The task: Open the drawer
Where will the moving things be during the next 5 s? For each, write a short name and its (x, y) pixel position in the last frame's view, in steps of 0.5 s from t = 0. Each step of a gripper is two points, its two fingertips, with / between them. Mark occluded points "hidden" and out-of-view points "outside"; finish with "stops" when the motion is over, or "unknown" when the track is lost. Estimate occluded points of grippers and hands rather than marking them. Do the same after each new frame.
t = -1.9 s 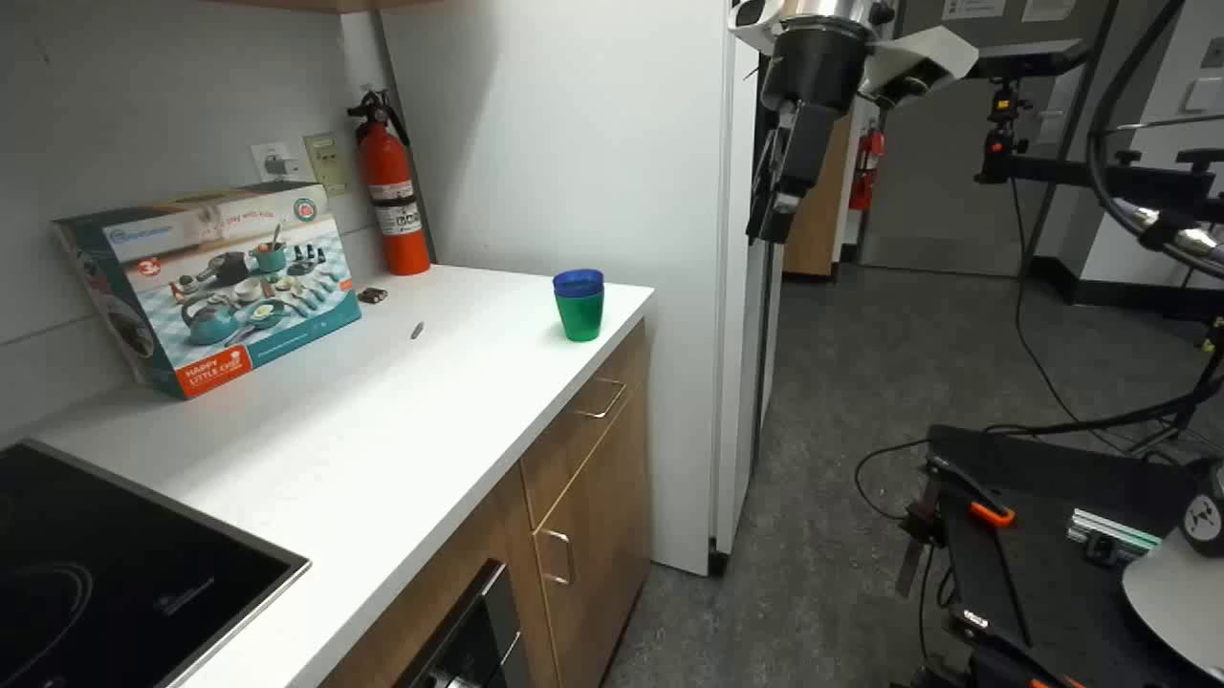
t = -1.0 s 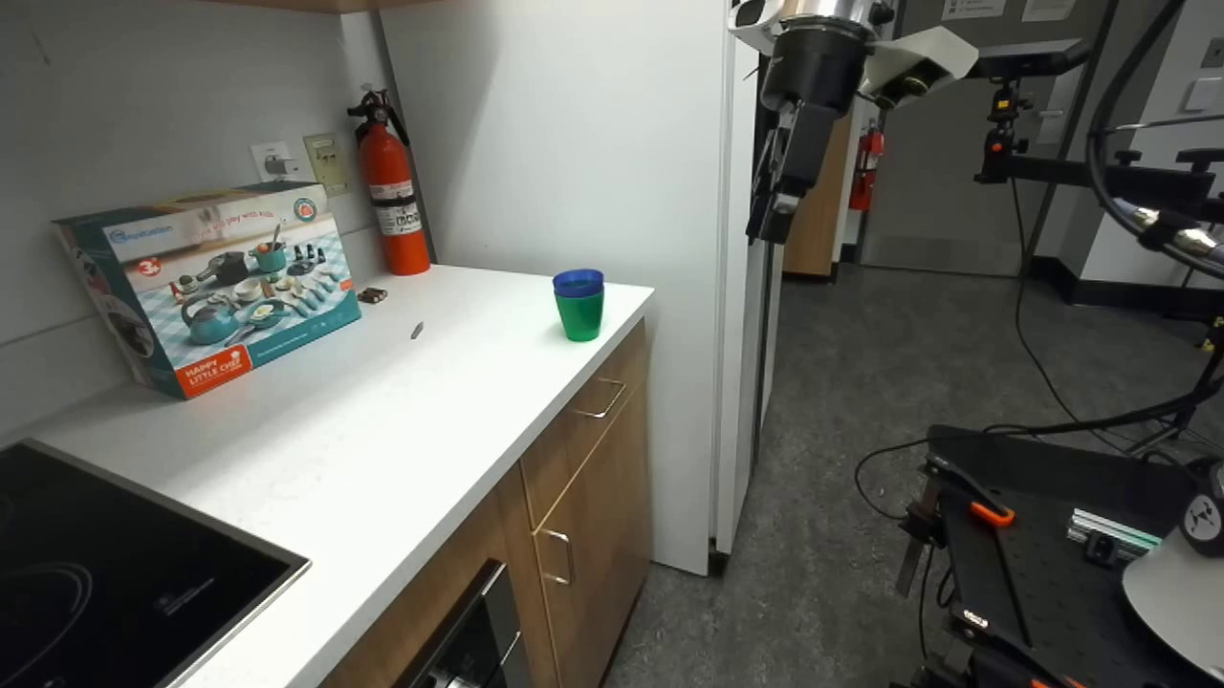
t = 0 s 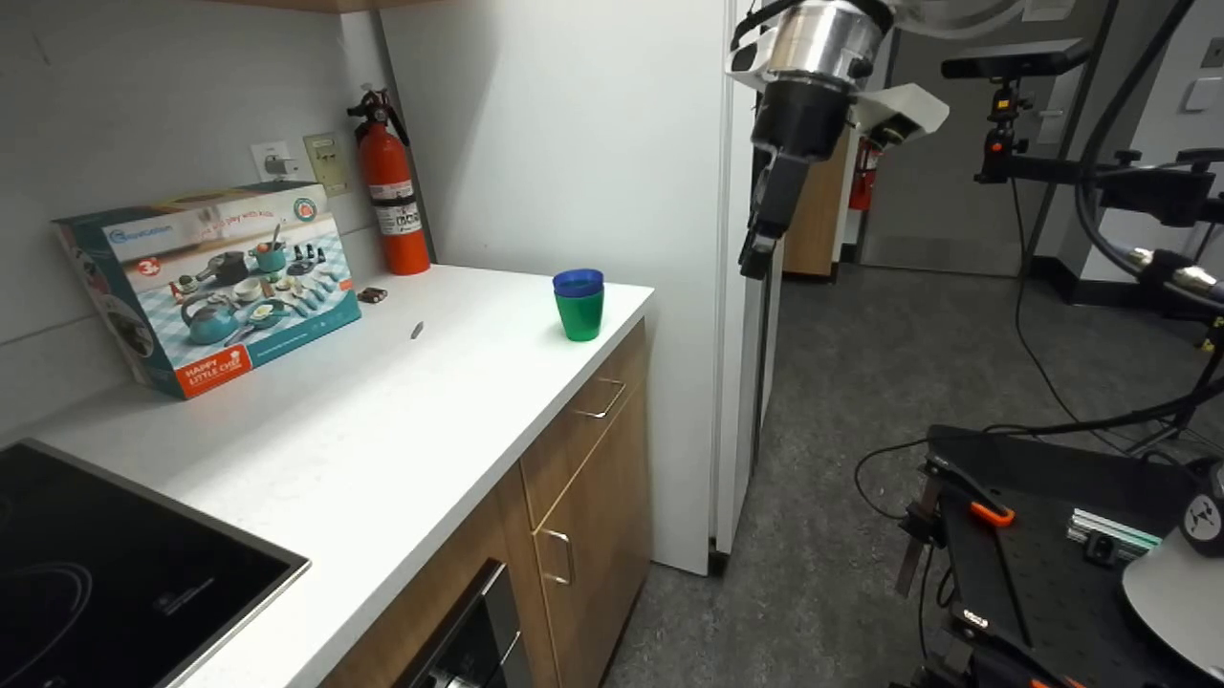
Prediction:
gripper: (748, 265)/(752, 277) (740, 342)/(721, 360) (726, 399)/(690, 416) (673, 394)/(628, 399) (674, 399)/(629, 404) (674, 399)/(629, 404) (674, 399)/(629, 404) (672, 401)/(624, 399) (670, 396)/(621, 386) (691, 415)/(643, 408) (691, 415)/(643, 409)

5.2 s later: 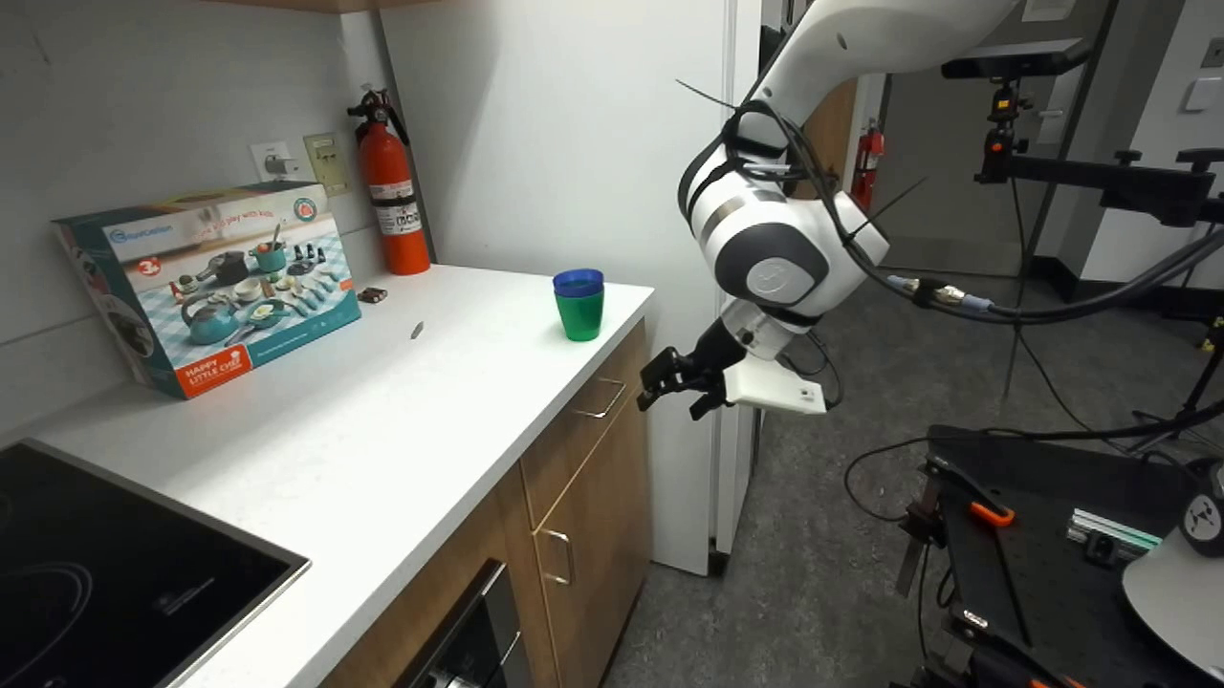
gripper: (692, 414)/(643, 407) (690, 387)/(645, 372) (696, 382)/(651, 367) (696, 382)/(651, 368) (696, 382)/(651, 368) (696, 382)/(651, 368) (696, 382)/(651, 368) (695, 381)/(651, 367) (677, 379)/(633, 369) (655, 401)/(610, 395) (650, 414)/(604, 409)

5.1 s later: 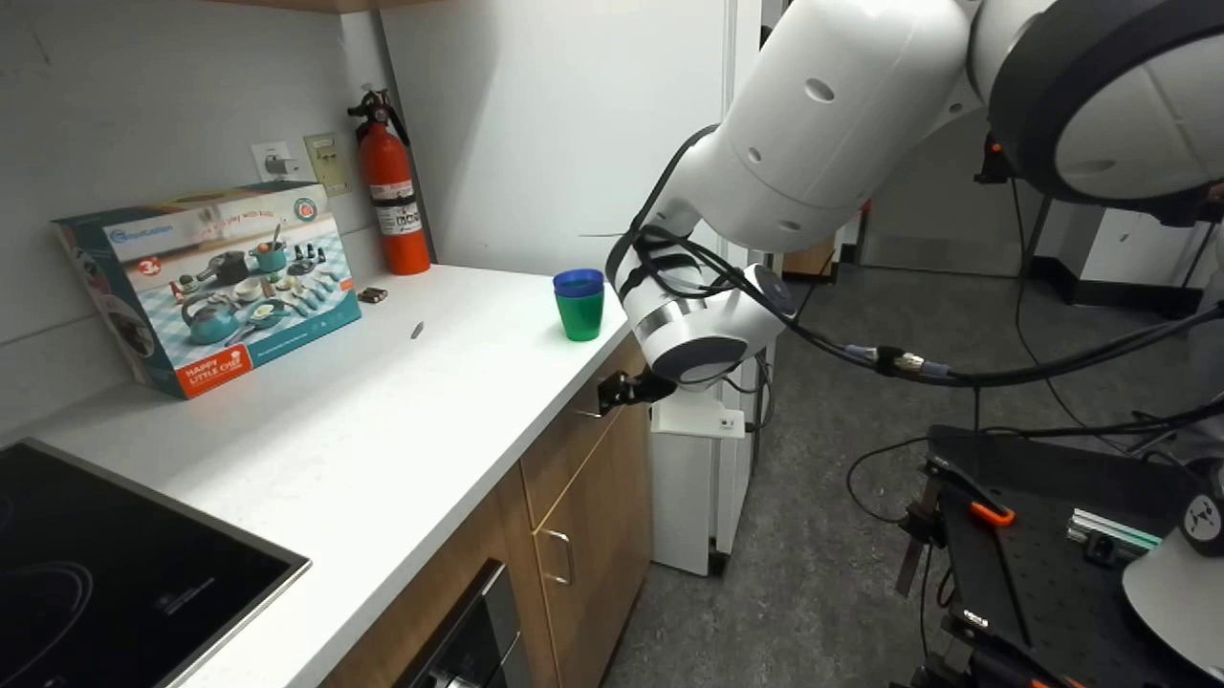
wooden drawer with metal handle: (587, 417) (587, 417) (587, 417) (587, 417) (587, 417) (587, 417) (587, 417) (587, 417) (595, 421) (612, 429) (622, 433)
gripper: (650, 415)/(604, 410) (651, 414)/(605, 410) (654, 412)/(608, 406) (654, 404)/(609, 396) (639, 405)/(601, 399) (616, 406)/(603, 404) (616, 407)/(603, 405) (616, 407)/(603, 405) (629, 410)/(616, 408) (686, 423)/(672, 421) (708, 428)/(694, 427)

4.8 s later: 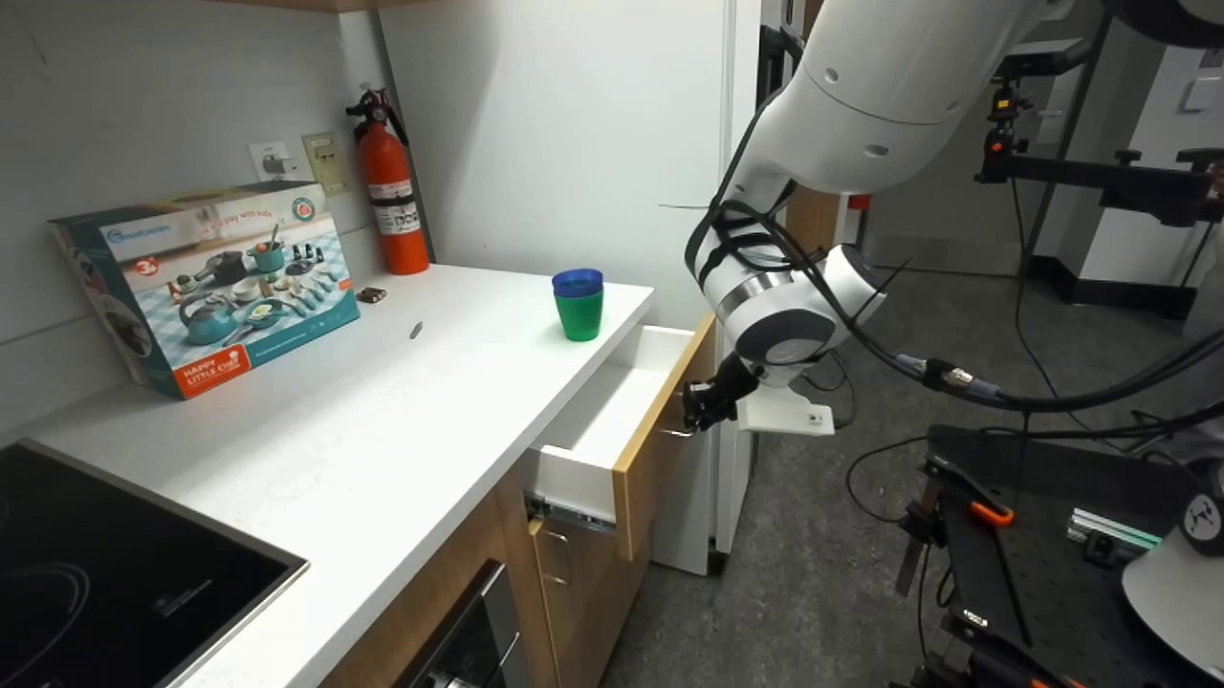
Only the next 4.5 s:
gripper: (700, 426)/(687, 425) (716, 429)/(703, 429) (738, 433)/(724, 433) (757, 437)/(744, 438) (770, 439)/(743, 446) (775, 429)/(735, 447) (741, 443)/(706, 467) (725, 444)/(696, 474) (693, 410)/(661, 434) (674, 384)/(646, 409)

